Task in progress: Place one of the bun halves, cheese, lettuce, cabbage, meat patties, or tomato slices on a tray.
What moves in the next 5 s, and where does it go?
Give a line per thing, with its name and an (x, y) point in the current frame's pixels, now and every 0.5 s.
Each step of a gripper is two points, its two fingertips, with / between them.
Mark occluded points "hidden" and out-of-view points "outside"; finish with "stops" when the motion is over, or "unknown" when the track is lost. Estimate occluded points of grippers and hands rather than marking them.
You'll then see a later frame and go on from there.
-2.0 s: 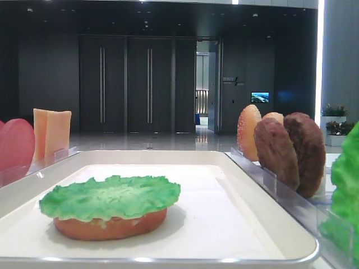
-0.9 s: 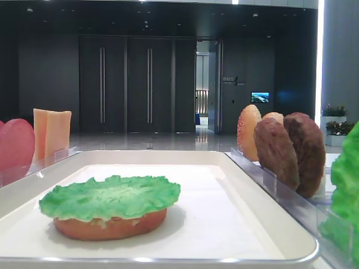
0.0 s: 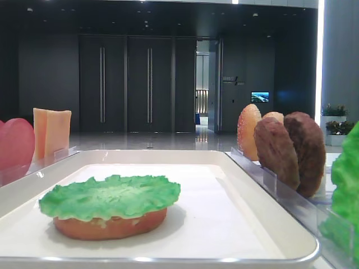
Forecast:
red tomato slice: (13, 155) (13, 155) (13, 155) (13, 155) (13, 155) (13, 155) (13, 155) (13, 155) (13, 155) (13, 154) (22, 126)
black robot gripper: outside outside outside outside outside (34, 103)/(28, 103) (45, 106)/(39, 108) (43, 115)/(36, 116) (32, 128)/(24, 127) (21, 140)/(12, 138) (24, 117)/(14, 115)

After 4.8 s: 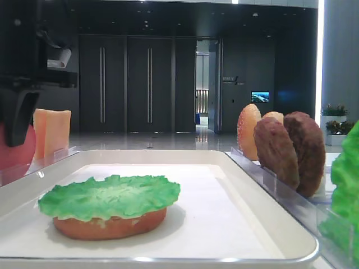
red tomato slice: (12, 152) (41, 69) (84, 88) (114, 129) (126, 158) (119, 176) (112, 191) stops
black robot gripper: (14, 146)/(5, 143) (44, 56)/(34, 57) (84, 70)/(74, 75) (113, 111)/(102, 117) (123, 140)/(112, 147) (121, 134)/(89, 155) (111, 98)/(59, 127) outside outside outside outside

